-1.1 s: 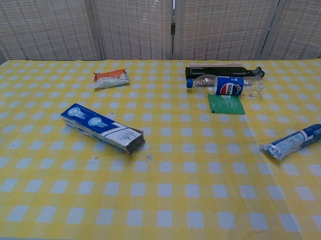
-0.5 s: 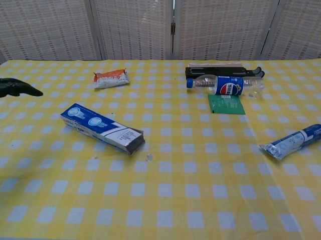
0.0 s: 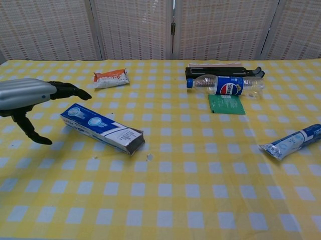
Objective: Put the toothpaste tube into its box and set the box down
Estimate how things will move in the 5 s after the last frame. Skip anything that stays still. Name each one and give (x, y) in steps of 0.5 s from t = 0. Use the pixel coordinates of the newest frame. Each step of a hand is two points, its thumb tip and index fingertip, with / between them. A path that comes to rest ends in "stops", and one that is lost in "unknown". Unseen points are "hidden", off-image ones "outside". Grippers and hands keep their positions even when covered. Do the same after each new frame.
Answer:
blue and white toothpaste box: (103, 128) (102, 129) (99, 131) (96, 133) (91, 130) (87, 124) (89, 120) (89, 118) (88, 113) (92, 102) (104, 84)
blue toothpaste tube: (296, 141) (296, 141) (296, 141) (296, 141) (296, 141) (296, 141) (296, 141) (296, 141) (291, 135) (267, 92) (231, 13)
left robot hand: (52, 143)/(91, 97) (66, 146)/(103, 111) (69, 142)/(97, 116) (75, 140)/(93, 120) (73, 142)/(85, 118) (67, 142)/(80, 113) (69, 139)/(81, 110) (70, 136)/(81, 108) (70, 133)/(81, 104) (74, 127)/(85, 96) (86, 117)/(95, 83)
right robot hand: outside outside outside outside outside (318, 155)/(287, 122) (309, 154)/(277, 135) (298, 150)/(276, 137) (287, 142)/(274, 132) (280, 130)/(269, 119) outside

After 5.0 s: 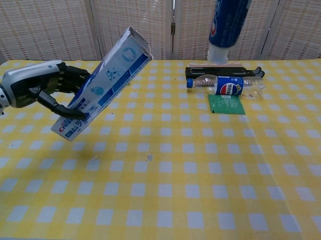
blue and white toothpaste box: (104, 84) (134, 64) (130, 48) (126, 39) (131, 34) (133, 24) (132, 11) (128, 4) (131, 38) (131, 99) (124, 132)
left robot hand: (86, 117)/(95, 83) (116, 104)/(121, 64) (114, 91)/(118, 53) (112, 85)/(116, 47) (117, 83)/(121, 43) (119, 75)/(123, 34) (120, 64)/(121, 22) (117, 55)/(119, 14) (112, 79)/(117, 39) (109, 126)/(115, 92) (103, 148)/(111, 120)

